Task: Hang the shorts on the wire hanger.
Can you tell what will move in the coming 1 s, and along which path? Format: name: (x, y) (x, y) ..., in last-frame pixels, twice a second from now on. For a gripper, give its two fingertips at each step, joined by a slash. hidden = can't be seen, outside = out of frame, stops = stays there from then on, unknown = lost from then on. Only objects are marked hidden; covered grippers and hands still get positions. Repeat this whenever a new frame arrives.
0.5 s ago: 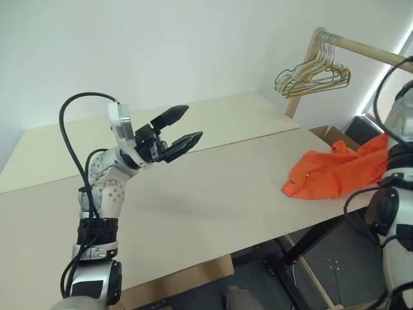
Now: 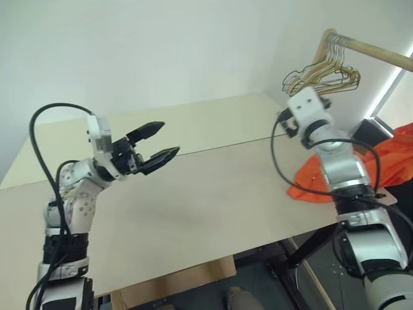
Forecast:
left gripper: (165, 123)/(180, 148) (145, 154)/(161, 174) (141, 168)/(157, 190)
right gripper: (279, 114)/(307, 103) (244, 152)/(267, 139) (241, 178)/(260, 161)

